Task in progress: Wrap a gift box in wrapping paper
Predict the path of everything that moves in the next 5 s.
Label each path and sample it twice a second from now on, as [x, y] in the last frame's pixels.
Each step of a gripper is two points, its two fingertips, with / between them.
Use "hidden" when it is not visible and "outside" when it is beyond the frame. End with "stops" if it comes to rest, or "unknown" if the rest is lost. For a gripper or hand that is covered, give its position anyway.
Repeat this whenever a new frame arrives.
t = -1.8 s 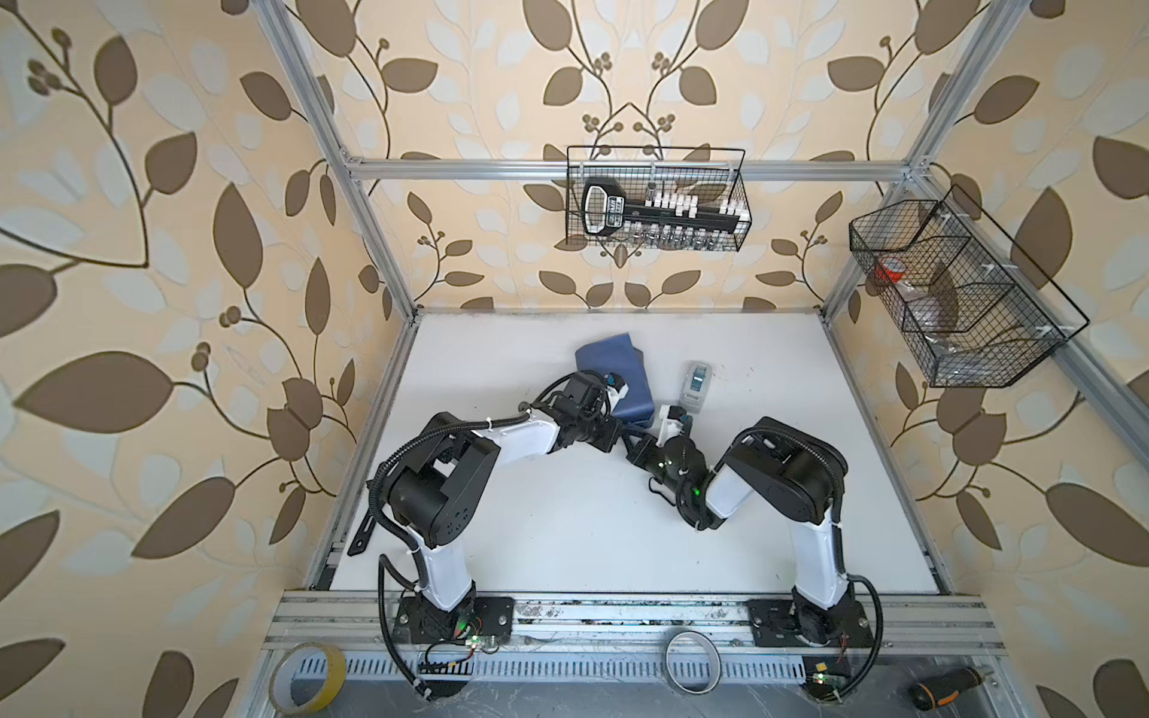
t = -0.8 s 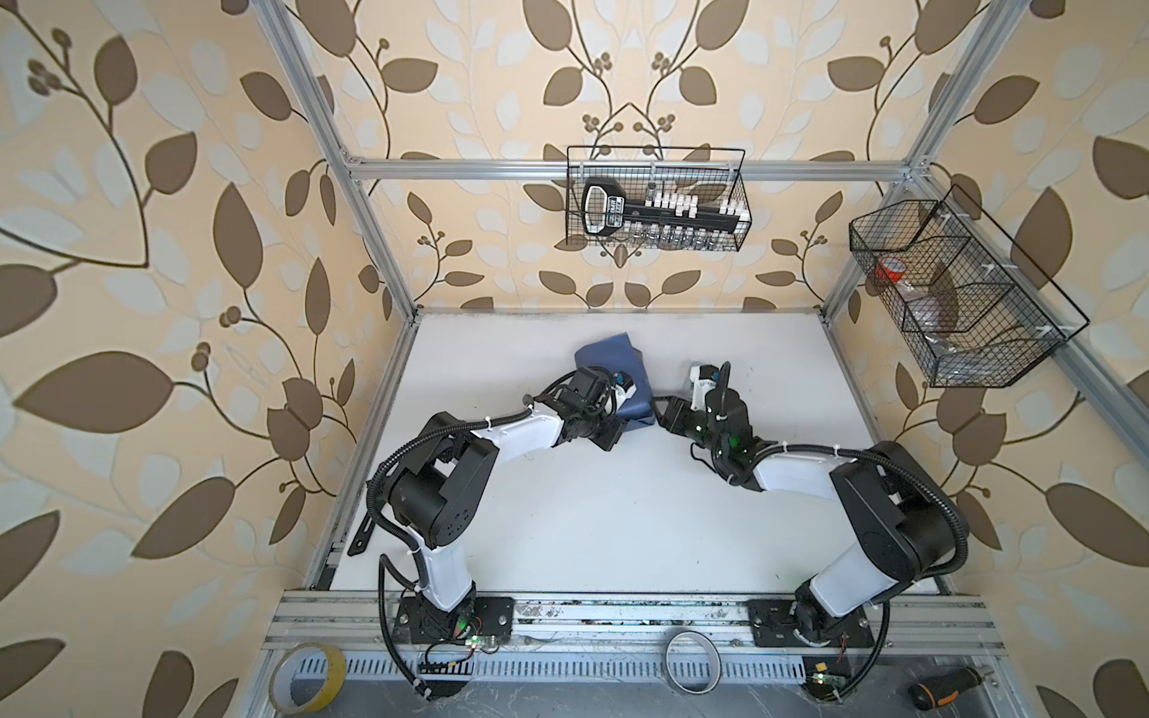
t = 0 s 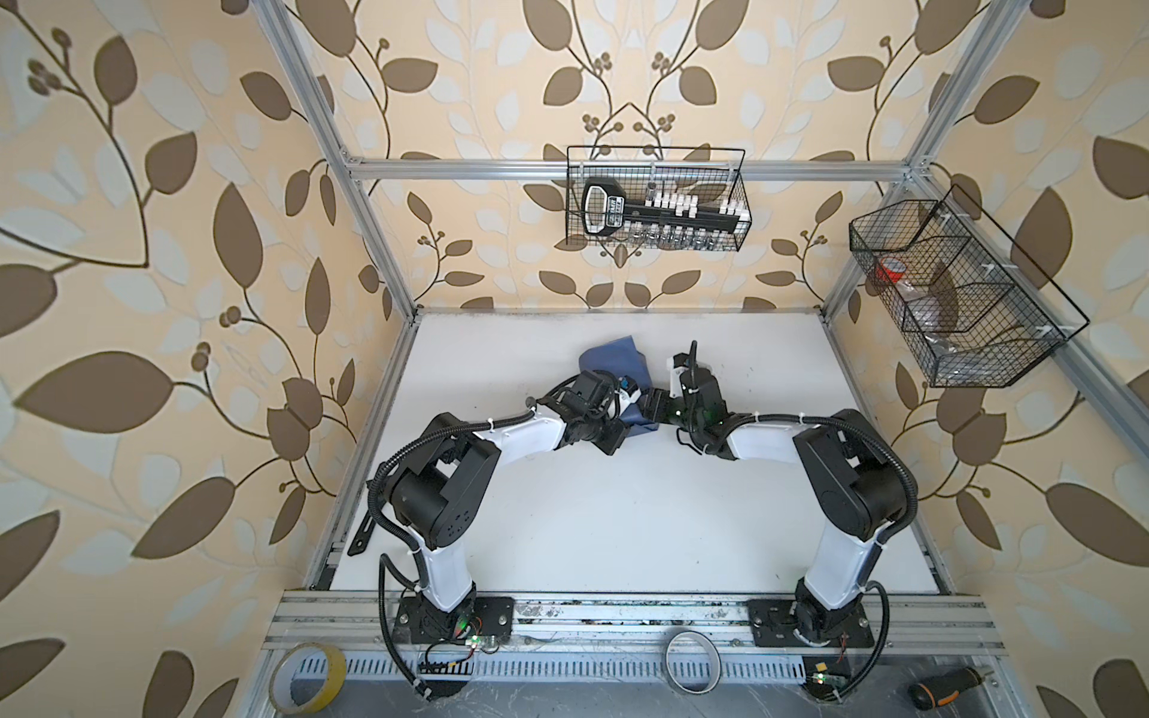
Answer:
gift box wrapped in blue paper: [618, 384] [623, 407] stops
robot's left gripper: [626, 435]/[626, 435] [627, 454]/[628, 455] [622, 451]/[623, 452] [623, 452]/[623, 452] [622, 449]/[622, 450] [622, 449]/[623, 449] [622, 449]/[623, 450] [623, 449]/[623, 450] [622, 449]/[623, 450] [618, 439]/[632, 453] [593, 436]/[621, 462]
robot's right gripper: [636, 397]/[656, 400] [641, 422]/[662, 425] [640, 423]/[660, 425] [639, 427]/[662, 427] [657, 450]/[688, 446] [643, 465]/[674, 452] [639, 461]/[666, 445] [636, 455]/[657, 439] stops

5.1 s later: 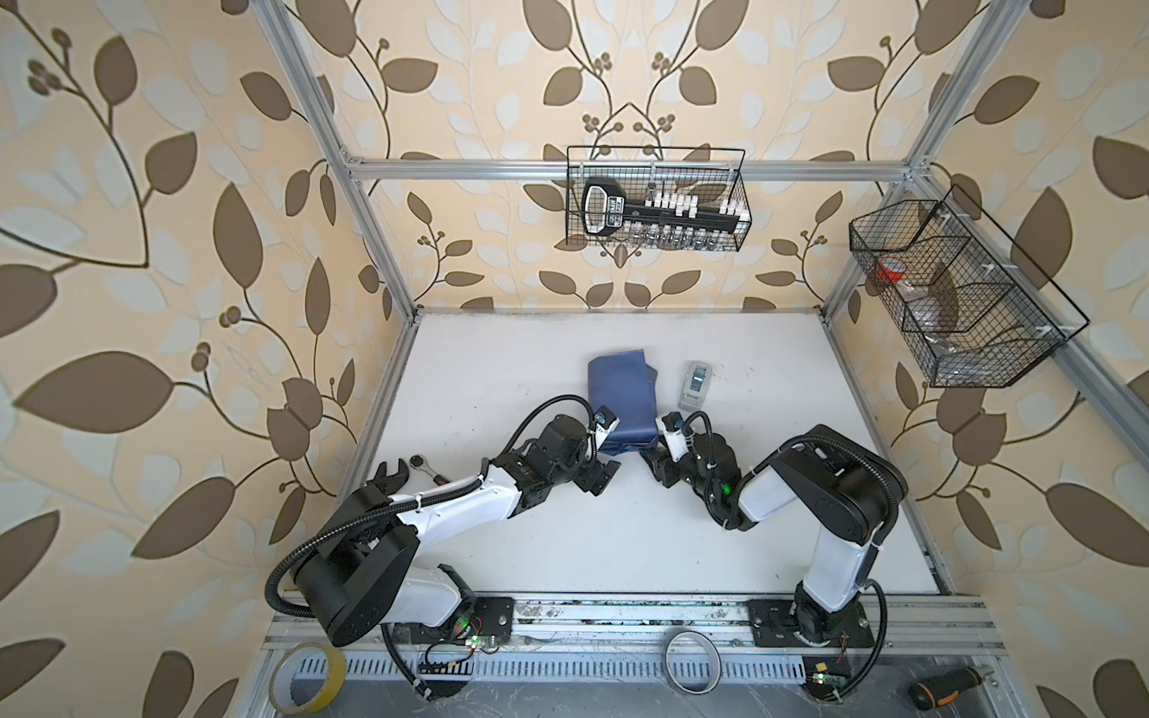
robot's left gripper: [587, 437]/[617, 464] [579, 448]/[611, 475] [588, 435]/[620, 459] [595, 433]/[621, 454] [601, 432]/[622, 448] [602, 433]/[619, 445] [603, 435]/[618, 445] [602, 439]/[617, 449] [601, 459]/[617, 468] stops
robot's right gripper: [641, 450]/[658, 439] [641, 450]/[658, 439] [641, 450]/[658, 439] [641, 450]/[658, 439] [642, 448]/[658, 438] [643, 446]/[658, 438] [644, 445]/[658, 438] [644, 449]/[656, 444] [646, 467]/[657, 462] [645, 474]/[657, 468] [642, 477]/[653, 470]

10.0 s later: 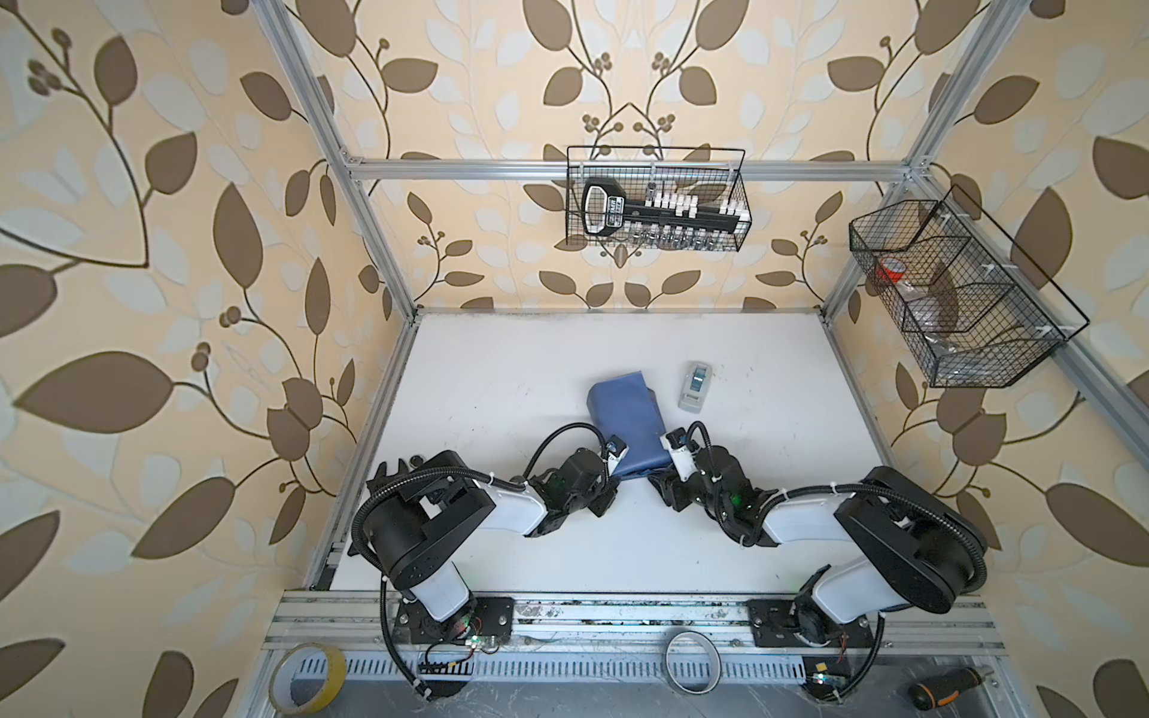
robot's left gripper: [607, 472]/[619, 482] [611, 468]/[623, 478] [608, 465]/[620, 475] [607, 466]/[619, 476] [607, 467]/[619, 477] [607, 467]/[620, 478] [601, 462]/[626, 482] [596, 445]/[625, 470] [602, 447]/[623, 487] [614, 442]/[627, 483] [621, 437]/[632, 477]
robot's right gripper: [648, 476]/[667, 464] [650, 478]/[675, 462] [655, 479]/[683, 465] [670, 445]/[700, 436] [660, 488]/[690, 473] [649, 489]/[681, 474] [646, 476]/[676, 462] stops

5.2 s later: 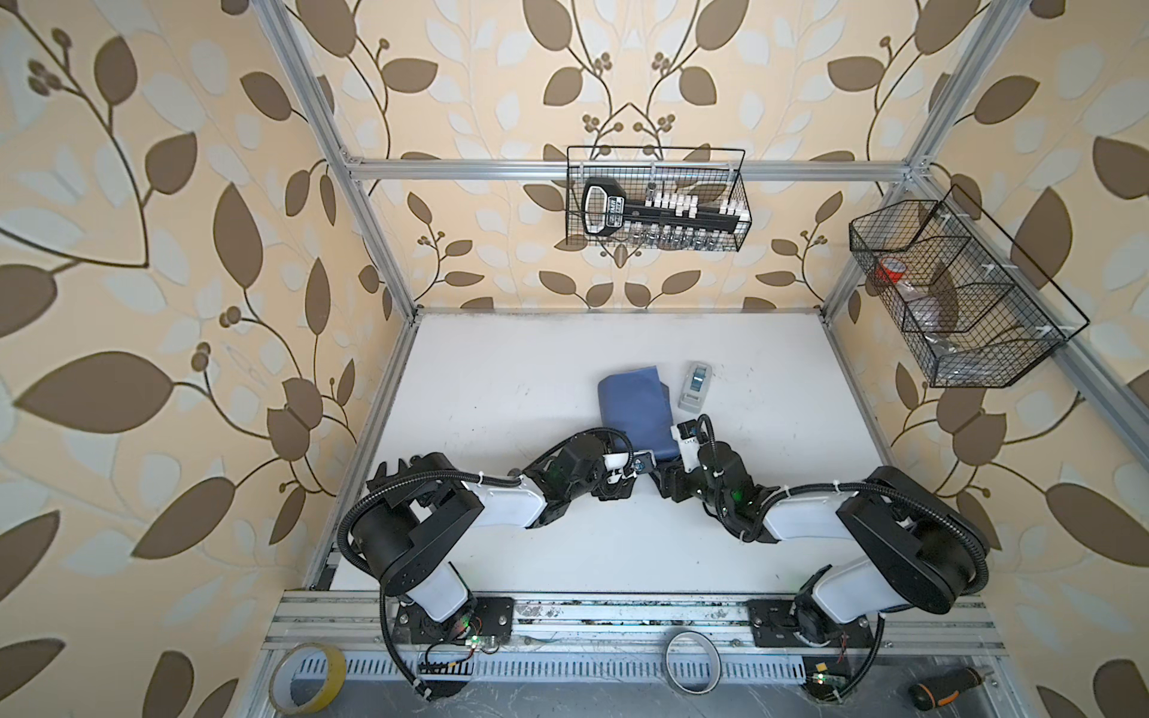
robot's right gripper: [649, 468]/[674, 459] [649, 467]/[674, 458] [652, 464]/[677, 457] [654, 463]/[679, 456] [661, 457]/[688, 449] [702, 396]/[732, 400] [698, 379]/[716, 387] [690, 388]/[703, 396] [687, 388]/[697, 394] stops

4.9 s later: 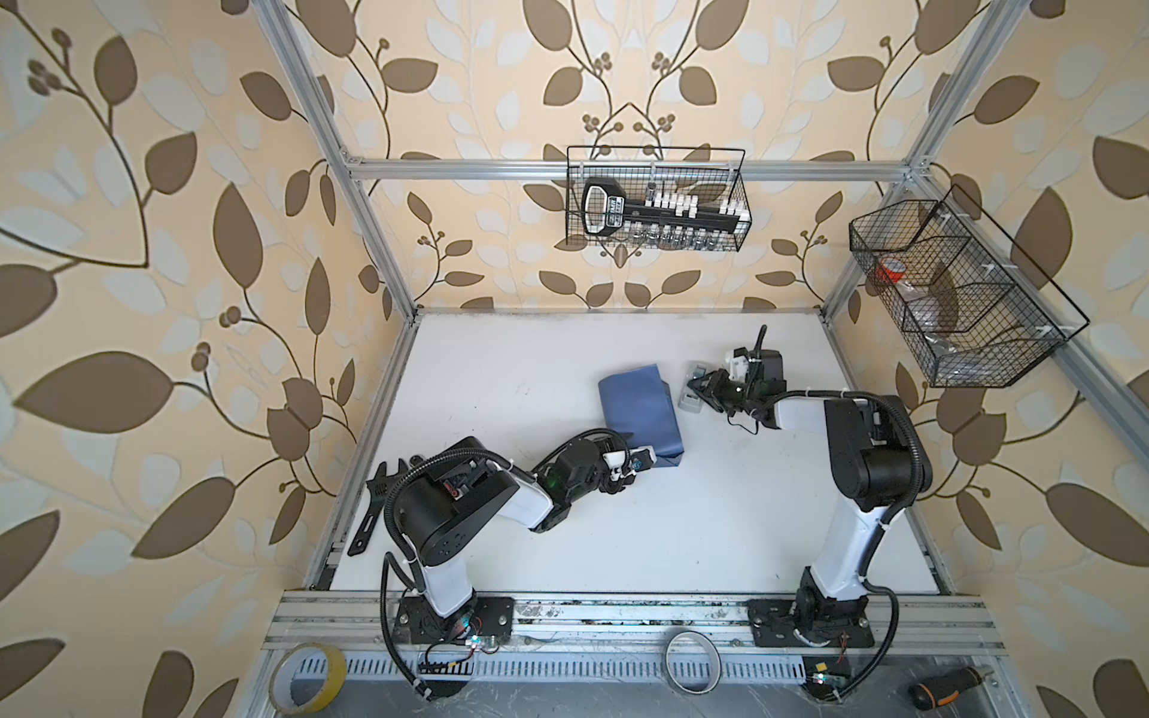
robot's right gripper: [689, 384]/[694, 390] [689, 383]/[694, 390] [690, 384]/[694, 390] [691, 385]/[695, 391] [691, 384]/[693, 390] [693, 388]/[693, 389] [692, 388]/[692, 389] [692, 390]/[692, 391] [689, 389]/[690, 390] [685, 407]/[685, 407] [687, 413]/[687, 414]

